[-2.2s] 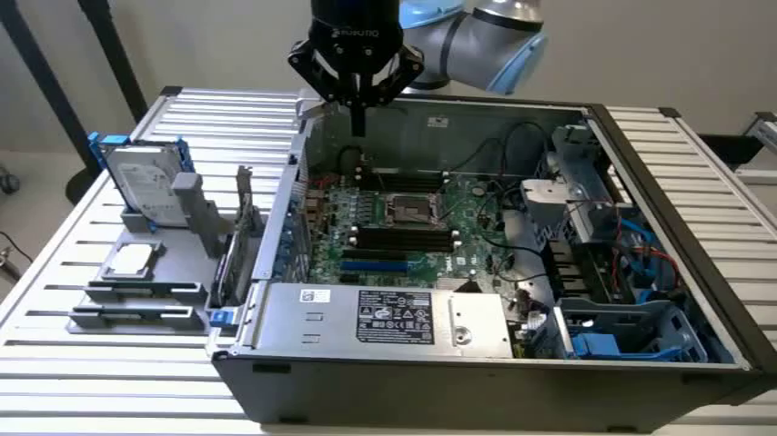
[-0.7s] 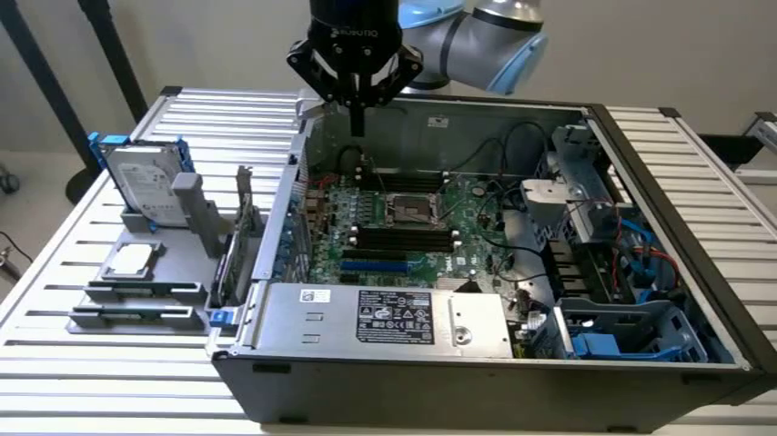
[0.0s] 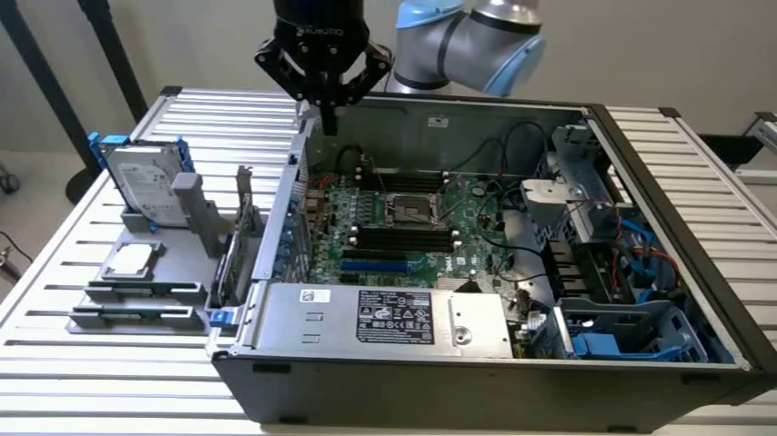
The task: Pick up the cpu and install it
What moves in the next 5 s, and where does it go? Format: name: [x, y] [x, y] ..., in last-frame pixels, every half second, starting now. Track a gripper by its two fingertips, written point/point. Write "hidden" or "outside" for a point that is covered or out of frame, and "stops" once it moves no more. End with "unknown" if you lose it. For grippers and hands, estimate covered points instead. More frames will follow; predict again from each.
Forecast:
gripper: [333, 132]/[332, 132] [312, 132]/[312, 132] [291, 132]/[291, 131] [271, 132]/[270, 132] [250, 132]/[249, 132] [229, 132]/[229, 132] [209, 132]/[208, 132] [188, 133]/[188, 133] [168, 134]/[168, 134] [148, 135]/[148, 135] [132, 136]/[131, 136]

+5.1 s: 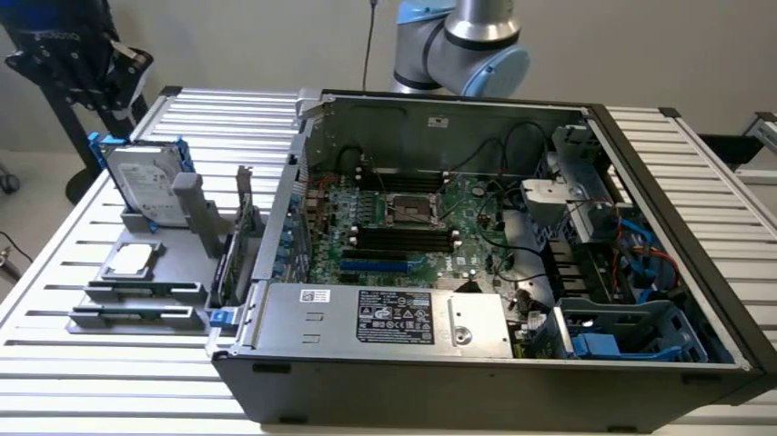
gripper: [129, 137]/[128, 137] [114, 140]/[114, 140] [101, 143]/[101, 143] [96, 145]/[96, 145] [96, 145]/[96, 145] [96, 145]/[95, 145] [98, 145]/[94, 145] [108, 145]/[83, 144] [115, 144]/[74, 142] [121, 147]/[72, 145] [124, 154]/[76, 152]

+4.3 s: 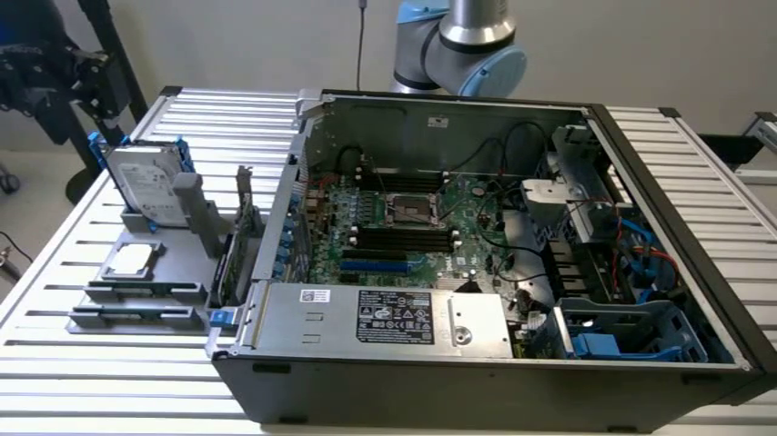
gripper: [119, 145]/[71, 143] [122, 151]/[75, 149] [125, 159]/[78, 157] [126, 167]/[79, 166] [127, 176]/[79, 175] [126, 186]/[78, 185] [126, 196]/[74, 195] [126, 204]/[71, 203] [120, 209]/[66, 209] [115, 214]/[61, 214] [118, 218]/[65, 219]

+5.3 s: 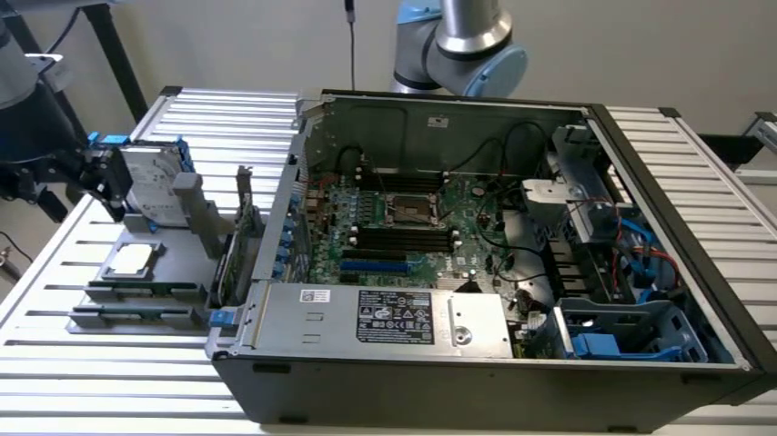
gripper: [121, 220]/[68, 221] [125, 223]/[73, 224] [128, 228]/[77, 229] [132, 233]/[82, 234] [137, 237]/[87, 238] [140, 242]/[91, 243] [143, 246]/[95, 247] [146, 250]/[99, 251] stops

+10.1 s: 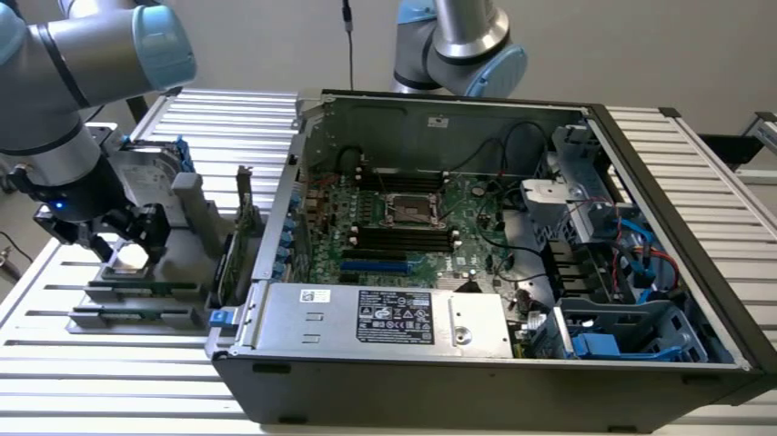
silver square CPU: [131, 259] [131, 259] [131, 259] [131, 259] [127, 253] [123, 247] [119, 241] [116, 232] [114, 220] [112, 208] [117, 196]
gripper: [158, 261]/[112, 261] [155, 262]/[116, 262] [153, 263]/[118, 262] [152, 263]/[119, 263] [151, 261]/[118, 261] [148, 257]/[114, 257] [142, 249]/[108, 249] [137, 238]/[101, 238] [134, 227]/[97, 226] [136, 214]/[98, 214] [142, 202]/[103, 201]

